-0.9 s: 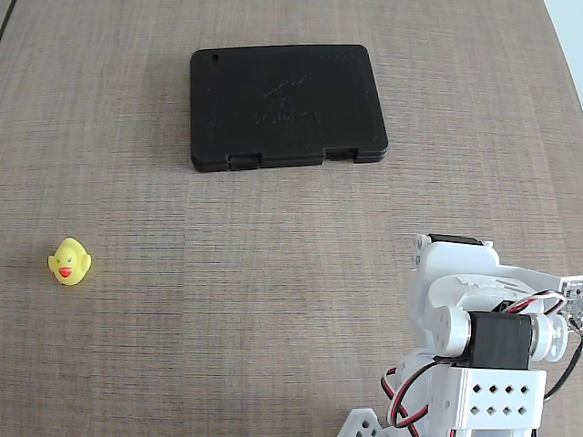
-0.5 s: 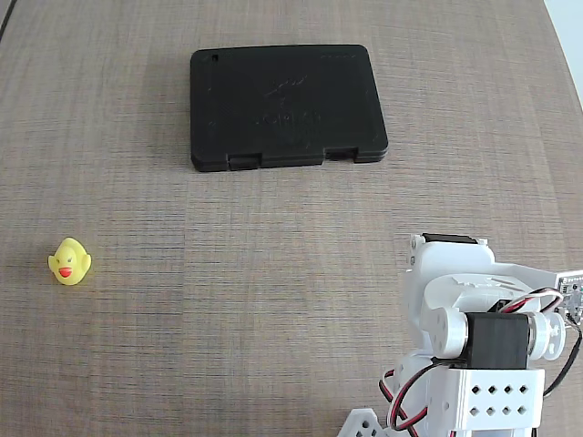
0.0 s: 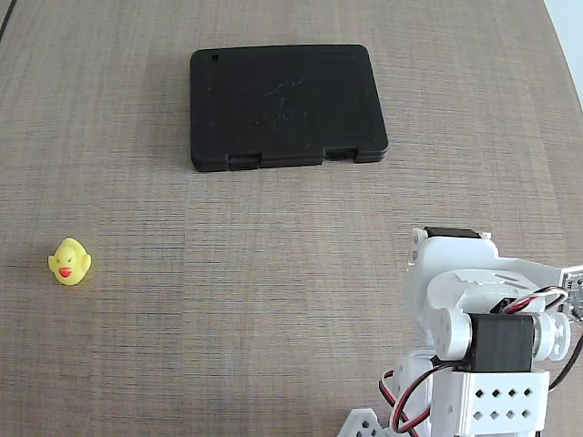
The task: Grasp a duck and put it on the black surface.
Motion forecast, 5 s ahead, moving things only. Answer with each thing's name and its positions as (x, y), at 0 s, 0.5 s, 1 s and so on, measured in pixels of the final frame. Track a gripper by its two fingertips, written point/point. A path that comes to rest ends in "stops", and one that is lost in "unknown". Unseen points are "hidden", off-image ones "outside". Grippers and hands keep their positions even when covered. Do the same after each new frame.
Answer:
yellow rubber duck: (69, 261) (69, 261) (69, 261) (69, 261) (69, 261) (69, 261) hidden hidden (77, 268) (84, 272) (199, 145)
gripper: (419, 261)/(419, 258) (411, 159)/(412, 87) (238, 166)/(209, 113) (158, 213)/(120, 175) (138, 257)/(97, 226) (108, 271)/(65, 242) (98, 271)/(54, 243) (98, 287)/(55, 261) (87, 279)/(75, 272) (94, 282)/(83, 276) (189, 109)/(180, 98)

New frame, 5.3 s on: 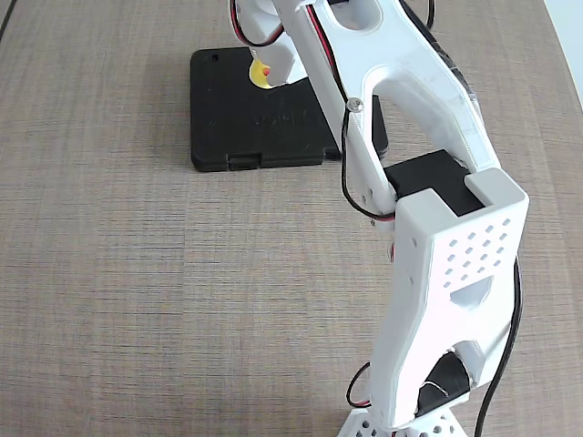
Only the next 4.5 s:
yellow rubber duck: (269, 69) (282, 78) stops
gripper: (276, 82)/(270, 71) (297, 96)/(292, 86) (299, 93)/(285, 60) (394, 68)/(393, 63) (422, 193)/(422, 192) (431, 232)/(431, 232) (434, 237)/(434, 237) (434, 237)/(434, 237) (439, 238)/(439, 238) (439, 238)/(439, 238)

